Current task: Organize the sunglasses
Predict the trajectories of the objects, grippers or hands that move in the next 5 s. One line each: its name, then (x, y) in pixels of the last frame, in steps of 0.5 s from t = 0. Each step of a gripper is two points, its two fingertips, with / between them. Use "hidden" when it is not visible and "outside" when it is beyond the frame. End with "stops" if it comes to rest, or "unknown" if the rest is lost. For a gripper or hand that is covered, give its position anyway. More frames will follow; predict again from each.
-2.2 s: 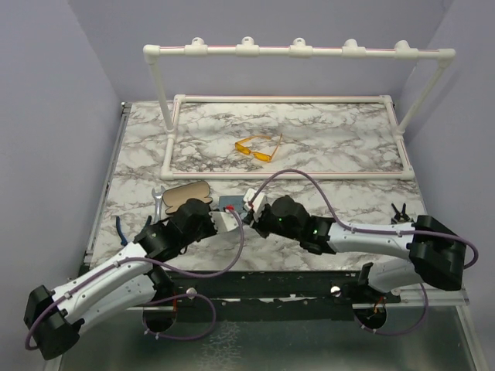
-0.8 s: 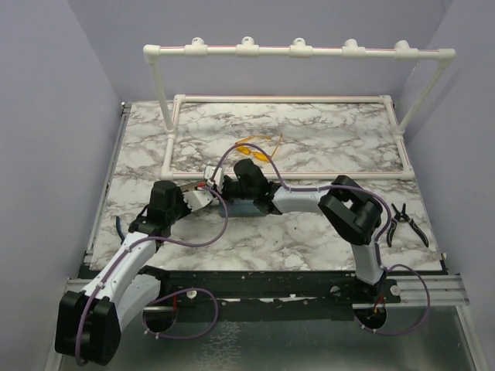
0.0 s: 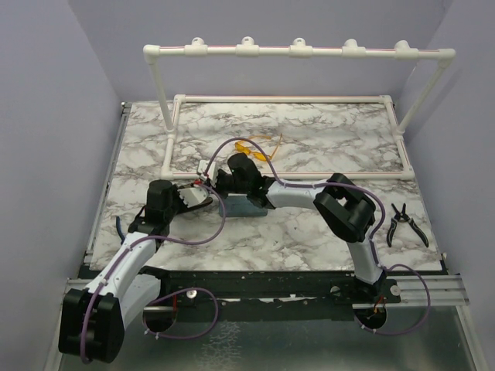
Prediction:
robot's left gripper: (169, 194)/(169, 194) (169, 205)/(169, 205) (171, 208)/(171, 208) (169, 205)/(169, 205) (169, 211)/(169, 211) (168, 209)/(170, 214) (166, 203)/(170, 217) (166, 200)/(171, 218) (167, 198)/(173, 218) (160, 181)/(182, 192) (170, 184)/(194, 186)
robot's right gripper: (201, 189)/(201, 189) (208, 204)/(208, 204) (207, 204)/(207, 204) (206, 208)/(206, 208) (206, 210)/(206, 210) (206, 214)/(207, 210) (208, 216)/(209, 206) (216, 212)/(218, 201) (225, 207)/(228, 195) (235, 194)/(242, 184) (267, 136)/(279, 131)

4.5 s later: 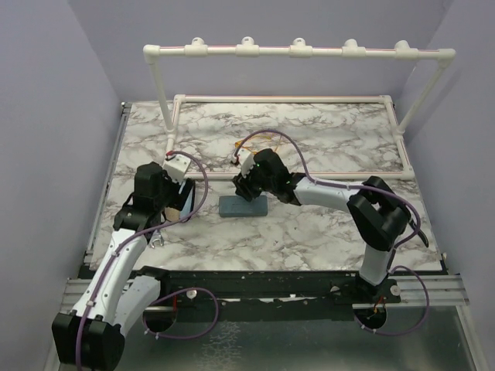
orange sunglasses: (258, 149) (258, 149) (258, 149) (256, 147) (249, 148) (238, 159) (232, 166) (234, 169) (234, 175) (231, 179) (225, 185)
robot's left gripper: (160, 181)/(182, 191) (171, 185)/(195, 186) (173, 182)/(197, 184) (176, 180)/(199, 184) (187, 179)/(208, 186) (213, 164)/(226, 187) (224, 172)/(227, 182) (223, 172)/(226, 185) (226, 177)/(226, 178) (231, 187)/(231, 187) (227, 193)/(227, 194)
robot's right gripper: (237, 191)/(244, 182) (266, 137)/(278, 132) (255, 158)/(261, 147) (259, 158)/(259, 157) (257, 145)/(257, 145) (247, 177)/(247, 177) (244, 179)/(244, 178) (244, 183)/(244, 183) (244, 187)/(243, 183) (253, 177)/(253, 175) (219, 176)/(219, 176)

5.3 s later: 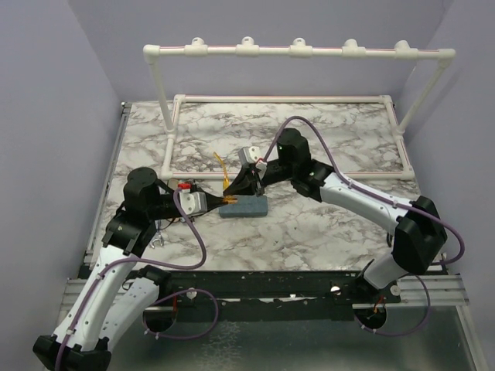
orange sunglasses: (227, 190) (222, 194) (225, 201) (225, 197) (224, 193) (225, 193) (226, 193) (229, 191) (239, 183) (265, 165) (285, 164)
robot's left gripper: (228, 200)/(228, 200) (226, 207)/(226, 207) (227, 201)/(227, 201) (228, 196)/(228, 197) (228, 194)/(228, 195) (228, 194)/(228, 195) (228, 195)/(228, 195) (226, 190)/(228, 197) (215, 175)/(224, 197) (204, 183)/(213, 201) (204, 202)/(207, 218)
robot's right gripper: (223, 196)/(223, 196) (234, 165)/(234, 165) (212, 197)/(212, 196) (226, 183)/(226, 180) (248, 210)/(248, 179) (226, 211)/(221, 190) (224, 205)/(221, 194) (225, 201)/(224, 193) (237, 193)/(237, 185) (262, 176)/(264, 170) (286, 174)/(291, 168)

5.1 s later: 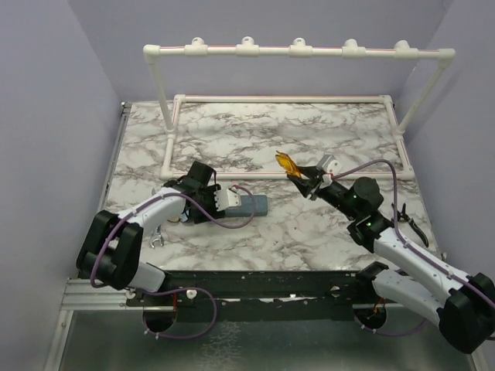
orange sunglasses: (288, 165) (301, 169) (309, 163) (318, 157) (310, 155) (301, 160) (295, 164) (292, 165) (287, 175) (297, 170) (304, 169)
black glasses case with tan lining: (179, 200) (179, 200) (179, 200) (179, 200) (179, 200) (179, 200) (180, 200) (183, 200) (225, 206) (248, 207) (258, 208)
blue-grey rectangular case: (243, 206) (256, 204) (279, 205) (302, 206) (316, 206) stops
light blue cloth: (186, 200) (186, 200) (186, 200) (186, 200) (186, 200) (186, 200) (188, 200) (191, 200) (228, 208) (249, 214) hidden
robot's left gripper: (206, 203)/(208, 218) (228, 201)/(228, 209) (277, 197)/(275, 205) (277, 188)/(276, 203) (185, 170)/(203, 189) (153, 197)/(173, 198) (163, 200)/(170, 200) (172, 200)/(172, 200) (217, 192)/(217, 192) (240, 189)/(240, 189) (255, 194)/(255, 195)
robot's right gripper: (289, 173)/(294, 167) (302, 176)/(308, 170) (312, 174)/(318, 168) (327, 167)/(333, 162) (308, 169)/(314, 163) (302, 174)/(307, 168) (299, 176)/(303, 170) (297, 177)/(301, 172) (293, 187)/(296, 181) (304, 185)/(309, 181) (311, 184)/(316, 180)

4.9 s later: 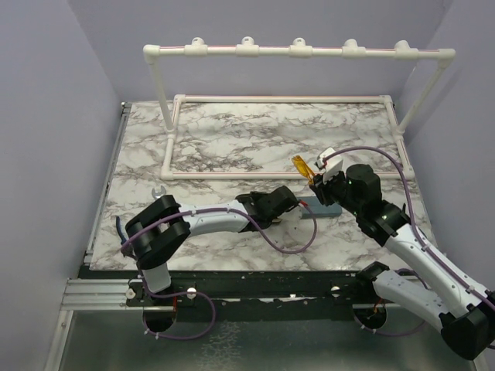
orange sunglasses: (304, 169) (302, 169) (288, 173) (274, 178) (266, 194) (257, 209) stops
robot's left gripper: (255, 194)/(255, 194) (255, 194)/(255, 198) (257, 186)/(257, 198) (212, 181)/(220, 201) (198, 186)/(210, 197) (208, 191)/(220, 199) (223, 186)/(236, 196) (232, 184)/(243, 194) (240, 188)/(244, 193) (240, 189)/(244, 195) (236, 185)/(243, 193)
robot's right gripper: (311, 184)/(316, 180) (310, 184)/(316, 180) (307, 186)/(312, 181) (279, 186)/(281, 181) (268, 205)/(268, 202) (264, 213)/(264, 210) (264, 215)/(264, 213) (264, 215)/(264, 211) (263, 214)/(263, 209) stops

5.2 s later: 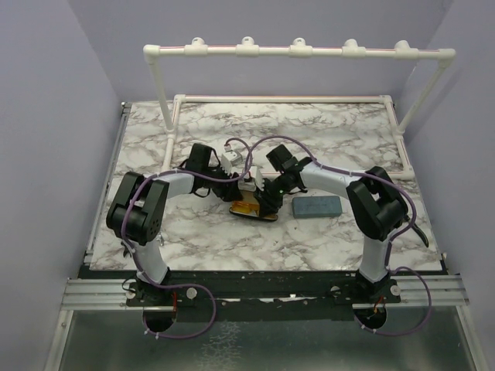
robot's right gripper: (260, 217)/(260, 211) (260, 217)/(261, 211) (262, 220)/(263, 215) (261, 219)/(263, 211) (258, 209)/(261, 198) (258, 223)/(260, 212) (257, 216)/(260, 207) (256, 220)/(258, 211) stops

